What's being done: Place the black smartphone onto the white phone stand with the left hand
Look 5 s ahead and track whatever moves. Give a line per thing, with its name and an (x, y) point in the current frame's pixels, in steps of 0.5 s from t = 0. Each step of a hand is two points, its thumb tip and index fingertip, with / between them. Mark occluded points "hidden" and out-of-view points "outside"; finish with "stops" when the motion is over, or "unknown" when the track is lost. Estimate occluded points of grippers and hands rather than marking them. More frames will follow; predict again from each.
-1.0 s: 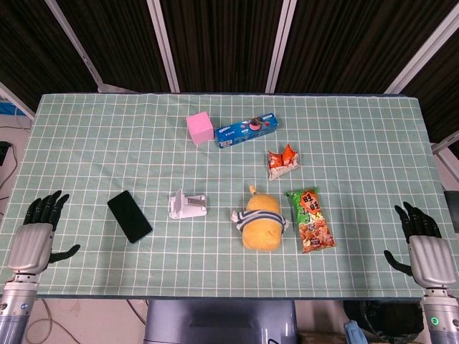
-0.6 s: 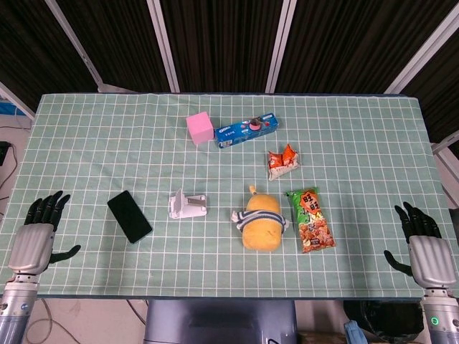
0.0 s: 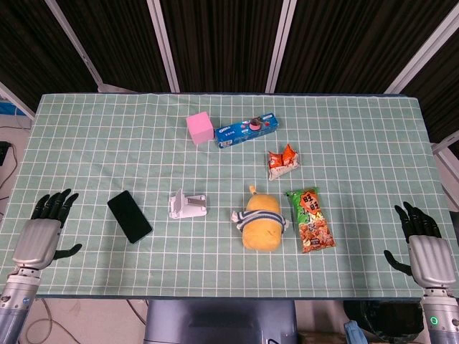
black smartphone: (130, 216) (130, 216) (130, 216) (130, 216) (130, 216) (131, 215) (131, 214) (131, 202) (138, 191) (159, 194) (172, 197)
left hand: (81, 245)/(77, 193) (94, 231)/(117, 188) (110, 233)/(138, 196) (118, 234)/(145, 200) (123, 235)/(148, 205) (125, 233)/(147, 207) (126, 231)/(146, 206) (128, 218)/(144, 191) (145, 211)/(148, 178) (163, 211)/(162, 179) (173, 212)/(169, 182)

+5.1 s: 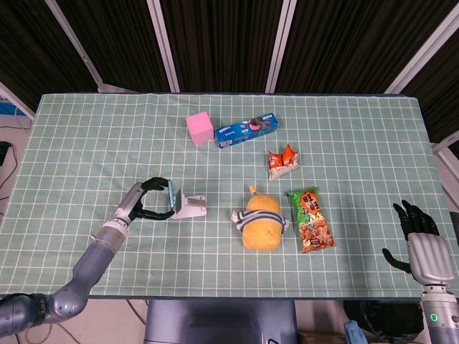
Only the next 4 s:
black smartphone: (173, 197) (175, 196) (177, 197) (179, 197) (178, 197) (179, 196) (183, 193) stops
left hand: (174, 212)/(170, 183) (175, 210)/(172, 182) (178, 211)/(175, 183) (179, 212)/(176, 184) (179, 212)/(176, 185) (178, 211)/(175, 183) (175, 209)/(169, 175) (172, 210)/(166, 173) (130, 219)/(122, 173)

